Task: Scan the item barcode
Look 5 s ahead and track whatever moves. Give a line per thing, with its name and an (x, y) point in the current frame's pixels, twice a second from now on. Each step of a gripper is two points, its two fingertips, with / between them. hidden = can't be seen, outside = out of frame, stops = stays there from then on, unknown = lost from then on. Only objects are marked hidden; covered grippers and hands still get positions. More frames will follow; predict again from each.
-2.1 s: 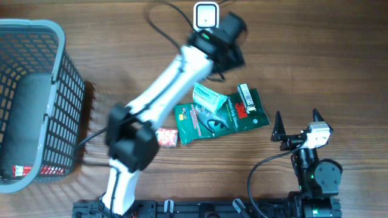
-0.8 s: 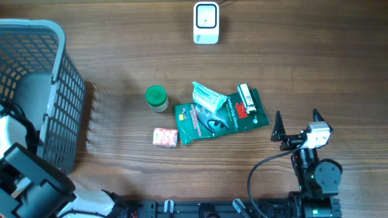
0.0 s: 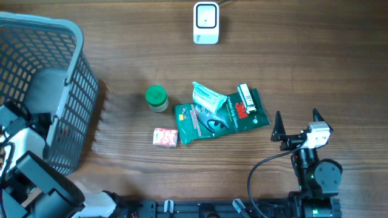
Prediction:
red stick sachet: (50, 128) (58, 137) (56, 137) (56, 137) (50, 128) (77, 75) (167, 90) (225, 117) (228, 117) stops
robot's left gripper: (49, 128)/(49, 128) (59, 137)/(61, 110) (30, 130)/(38, 99) (50, 147)/(61, 120) (39, 126)/(39, 126) outside (200, 73)/(200, 73) (232, 113)/(233, 113) (176, 31)/(212, 35) outside outside
robot's right gripper: (278, 112)/(312, 109) (278, 112)/(312, 109) (278, 112)/(312, 109) (278, 112)/(312, 109) (278, 112)/(312, 109) (278, 112)/(312, 109) (278, 112)/(312, 109) (278, 112)/(312, 109) (278, 112)/(312, 109) (274, 112)/(300, 110) (251, 121)/(268, 117)

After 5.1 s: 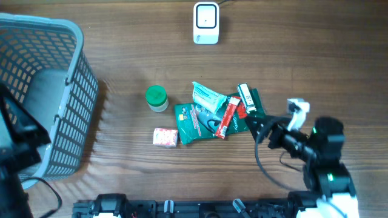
red stick sachet: (228, 117) (226, 117) (227, 114) (228, 109) (243, 106) (244, 105) (238, 117) (237, 121) (237, 122) (248, 93) (258, 63)
green 3M gloves pack: (221, 116) (221, 116) (220, 114) (215, 110) stops
small green and white bar pack: (246, 98) (246, 96) (244, 93) (241, 88) (244, 87) stops
light teal wipes packet: (209, 97) (209, 97) (206, 96) (202, 90) stops
robot's left gripper: outside outside/(17, 169) outside/(16, 171) outside/(16, 170) outside/(41, 150) (21, 159)/(69, 144) (48, 172)/(90, 156) (63, 187)/(102, 171) stops
robot's right gripper: (246, 118)/(263, 117) (223, 115)/(231, 119) (225, 113)/(232, 117) (226, 111)/(226, 111) (252, 108)/(252, 108) (243, 99)/(243, 99) (240, 120)/(241, 120) (233, 120)/(244, 125) (237, 125)/(237, 126) (256, 101)/(256, 101) (254, 67)/(255, 67)

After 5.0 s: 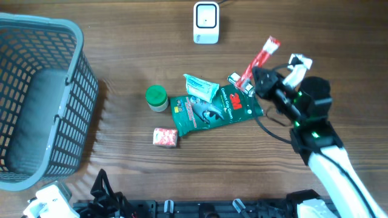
red stick sachet: (258, 63) (243, 22) hidden (197, 2) hidden hidden hidden hidden hidden hidden hidden
small green and white bar pack: (242, 85) (242, 85) (242, 85) hidden (242, 85) (242, 85) (242, 85) (242, 85) (242, 85) (243, 82) (240, 74)
robot's right gripper: (254, 67)/(255, 67) (224, 5)/(224, 5) outside (195, 5)/(195, 5) outside outside (329, 42)/(355, 55) (235, 72)/(259, 62) (235, 84)/(253, 75) (242, 89)/(247, 87) (239, 74)/(245, 72)

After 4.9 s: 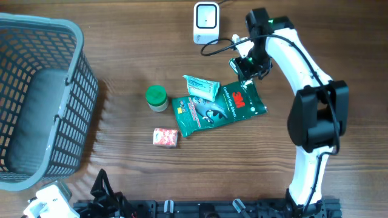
small green and white bar pack: (241, 72) (240, 84) (242, 87) (238, 84) (234, 87) (231, 71) (229, 49) (226, 27) (216, 14) (212, 13) hidden
robot's right gripper: (240, 79)/(245, 77) (233, 91)/(248, 84) (238, 85)/(243, 83) (232, 82)/(236, 80) (228, 87)/(239, 82) (231, 92)/(235, 90) (224, 92)/(225, 91) (225, 42)/(228, 40) (217, 12)/(220, 9) (221, 19)/(223, 16) (286, 35)/(289, 33)

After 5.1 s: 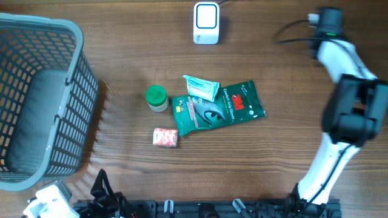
light teal wipes packet: (202, 88) (202, 88) (202, 88) (202, 88) (201, 95) (200, 101) (202, 104) (208, 100) (195, 58) (193, 17) (209, 18)
robot's right gripper: (331, 48)/(335, 47) (349, 35)/(374, 48) (215, 69)/(233, 75) (200, 86)/(214, 95) (210, 94)/(211, 94) (208, 113)/(208, 115) (203, 106)/(203, 107) (215, 103)/(215, 104) (199, 56)/(199, 57) (197, 15)/(197, 16) (196, 18)/(196, 19)

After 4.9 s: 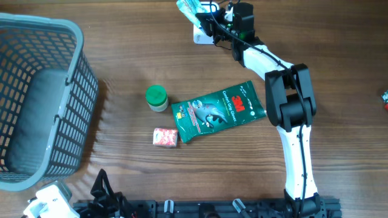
light teal wipes packet: (192, 12) (278, 43) (365, 74) (381, 80) stops
jar with green lid: (157, 98) (157, 98) (157, 98) (157, 98) (157, 98) (157, 98) (173, 94) (202, 71) (202, 71) stops
robot's right gripper: (197, 16)/(197, 17) (268, 23)/(268, 24) (387, 81)/outside (328, 40)/(331, 65) (171, 90)/(194, 80) (147, 102)/(164, 81) (165, 92)/(181, 82) (189, 68)/(214, 80) (191, 68)/(217, 55) (187, 71)/(210, 57) (194, 79)/(209, 71)

